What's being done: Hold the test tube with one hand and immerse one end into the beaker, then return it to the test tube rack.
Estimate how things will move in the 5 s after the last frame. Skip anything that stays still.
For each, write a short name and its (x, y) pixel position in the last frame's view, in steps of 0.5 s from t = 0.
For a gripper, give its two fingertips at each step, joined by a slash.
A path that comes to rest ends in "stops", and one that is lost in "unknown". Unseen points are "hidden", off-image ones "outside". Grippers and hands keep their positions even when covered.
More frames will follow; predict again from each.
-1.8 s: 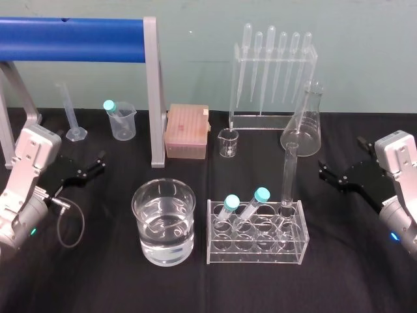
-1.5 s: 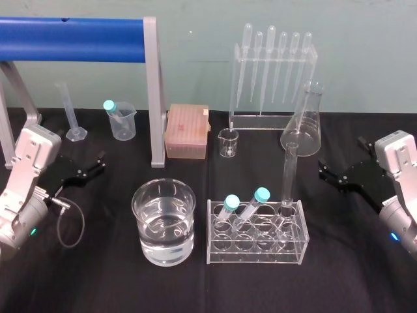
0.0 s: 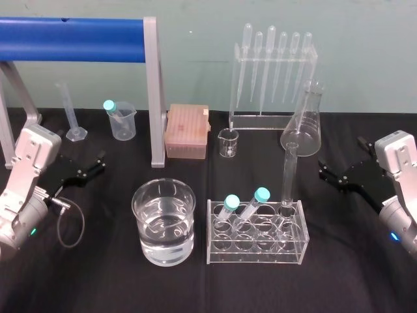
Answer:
robot's right gripper: (320, 157)/(357, 140) (327, 134)/(363, 121) (325, 124)/(354, 106) (292, 155)/(315, 131) (278, 161)/(299, 138) (271, 163)/(293, 143) (272, 163)/(294, 143) (269, 166)/(290, 146) (269, 166)/(290, 146) (271, 162)/(287, 147) (277, 158)/(283, 152)

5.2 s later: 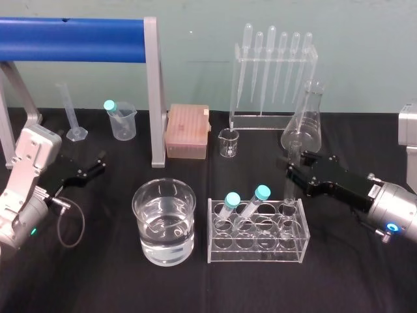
clear glass test tube: (291, 187) (292, 179) (293, 171) (294, 162) (288, 146) (284, 142) (284, 142) (284, 142) (284, 141) (259, 128) (220, 118)
robot's right gripper: (278, 158)/(283, 153) (278, 158)/(283, 153) (279, 149)/(284, 145) (286, 128)/(291, 123) (280, 109)/(286, 103) (275, 110)/(280, 105) (275, 110)/(281, 104) (275, 109)/(281, 104) (275, 109)/(281, 104) (249, 95)/(253, 88) (209, 84)/(212, 76)

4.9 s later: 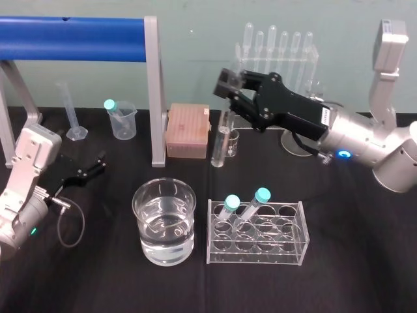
clear glass test tube: (227, 115) (194, 128) (176, 142) (165, 157) (162, 170) (163, 177) (163, 180) stops
robot's right gripper: (216, 84)/(220, 76) (180, 95)/(182, 85) (155, 114)/(155, 104) (143, 130)/(144, 121) (137, 146)/(138, 138) (138, 157)/(138, 149) stops

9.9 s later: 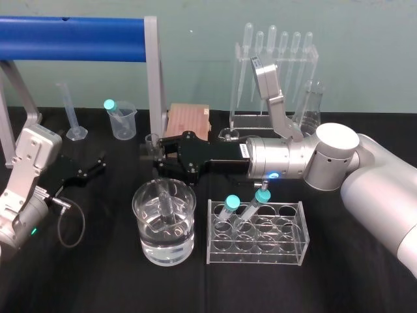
clear glass test tube: (160, 180) (162, 176) (181, 129) (244, 100) (286, 121) (297, 138) (303, 152) (300, 160) (295, 167) (292, 173) (289, 178)
robot's right gripper: (138, 159)/(139, 152) (139, 155)/(139, 147) (167, 102)/(167, 91) (235, 70)/(239, 61) (275, 89)/(280, 81) (293, 108)/(298, 101) (290, 119)/(296, 112) (288, 128)/(293, 121) (283, 134)/(288, 128) (277, 138)/(282, 132) (270, 147)/(275, 141)

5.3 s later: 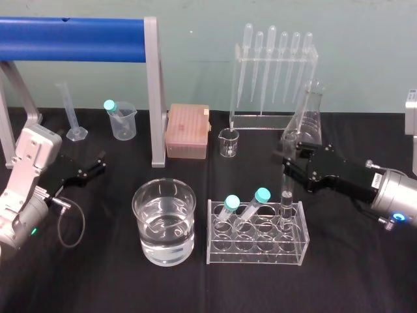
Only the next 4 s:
robot's right gripper: (272, 152)/(276, 146) (272, 158)/(276, 152) (272, 157)/(276, 151) (268, 160)/(278, 147) (265, 166)/(282, 142) (273, 149)/(293, 124) (314, 104)/(349, 85) (296, 138)/(327, 126) (297, 145)/(328, 134)

